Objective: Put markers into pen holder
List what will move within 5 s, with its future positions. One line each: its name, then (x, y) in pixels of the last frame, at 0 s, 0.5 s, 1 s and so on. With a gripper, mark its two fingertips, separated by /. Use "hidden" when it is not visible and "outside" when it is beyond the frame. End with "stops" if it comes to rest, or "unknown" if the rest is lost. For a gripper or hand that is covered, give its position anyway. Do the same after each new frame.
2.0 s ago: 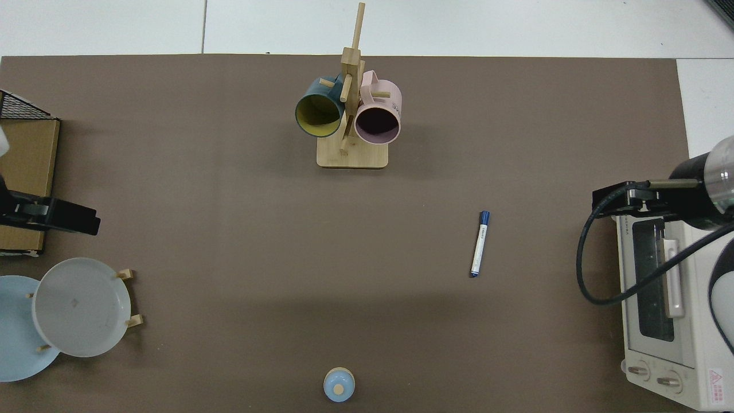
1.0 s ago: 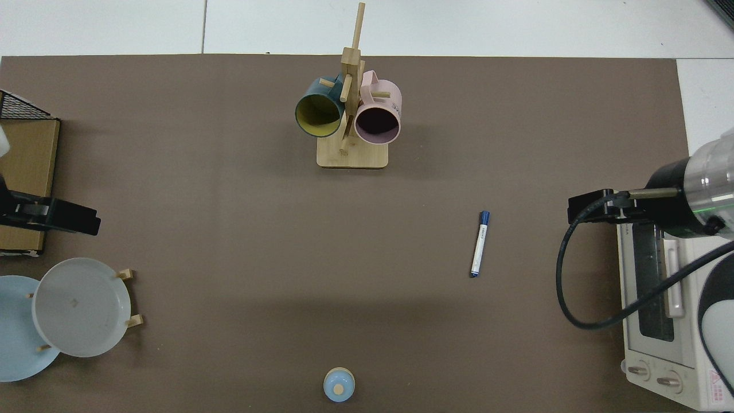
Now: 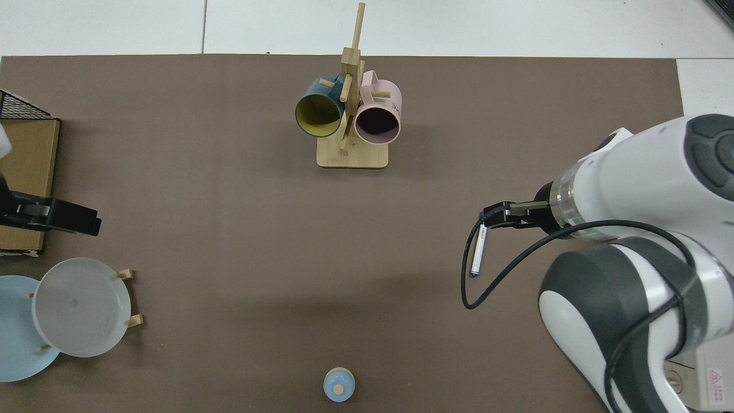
white marker with blue cap: (479, 244) (479, 244) (479, 244) (479, 244) (479, 244) (489, 247) (491, 244) (496, 238) (514, 241) (472, 238) (395, 255)
left gripper: (16, 211)/(16, 223) (18, 215)/(18, 227) (22, 224)/(22, 235) (27, 230)/(27, 241) (30, 234)/(30, 246) (33, 237)/(33, 249) (33, 237)/(33, 249) (33, 237)/(33, 249) (36, 237)/(36, 249) (47, 230)/(47, 244) (78, 223)/(74, 239)
right gripper: (544, 220)/(567, 220) (503, 216)/(523, 217) (486, 215)/(506, 216) (477, 220)/(496, 223) (475, 229)/(491, 231) (487, 231)/(497, 232) (489, 227)/(498, 228) (493, 220)/(503, 221) (511, 218)/(521, 219) (477, 216)/(487, 220) (408, 235)/(416, 243)

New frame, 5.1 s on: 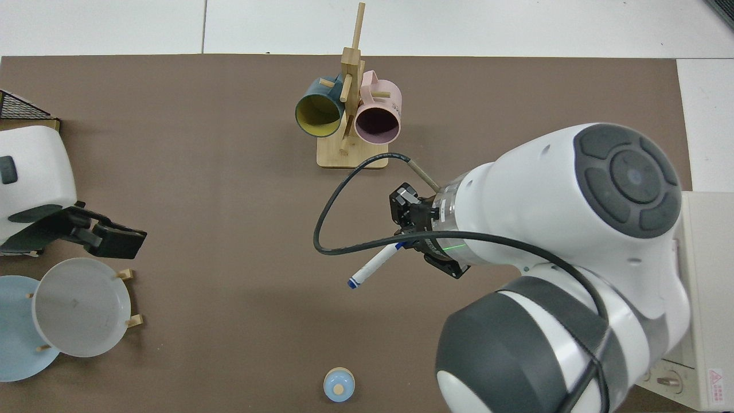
white marker with blue cap: (384, 257) (359, 250) (356, 248) (356, 246) (357, 245) (357, 245) (357, 245) (358, 243) (342, 233) (302, 213) (255, 209)
left gripper: (83, 223)/(78, 239) (208, 235)/(208, 256) (283, 244)/(293, 268) (332, 245)/(343, 266) (340, 246)/(349, 262) (341, 249)/(347, 259) (342, 249)/(347, 258) (342, 247)/(348, 256) (326, 238)/(331, 247) (285, 217)/(291, 227) (238, 213)/(243, 223)
right gripper: (399, 237)/(406, 247) (378, 233)/(384, 242) (374, 233)/(380, 242) (375, 231)/(381, 241) (377, 230)/(383, 239) (377, 229)/(383, 239) (377, 228)/(384, 240) (376, 222)/(388, 243) (400, 213)/(412, 233) (454, 196)/(463, 212) (538, 194)/(553, 203)

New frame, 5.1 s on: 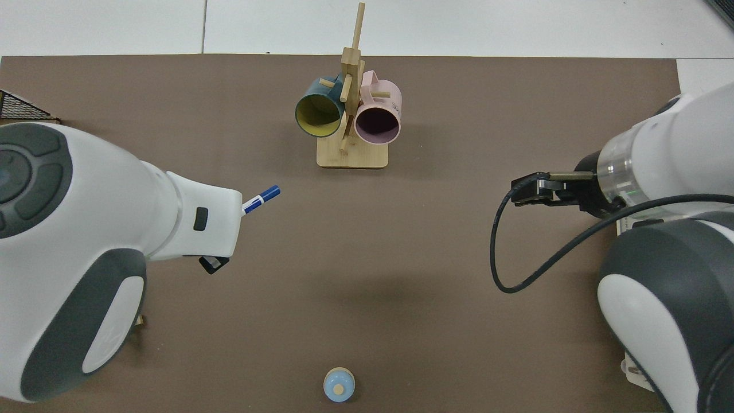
white marker with blue cap: (244, 209) (180, 204) (133, 205) (108, 203) (50, 201) hidden hidden hidden hidden hidden hidden
left gripper: (227, 213)/(233, 223) (163, 209)/(169, 218) (116, 210)/(122, 219) (91, 207)/(97, 216) (34, 203)/(38, 213) outside outside outside outside outside outside
right gripper: (557, 194)/(575, 202) (616, 191)/(637, 194) (622, 187)/(644, 190) stops

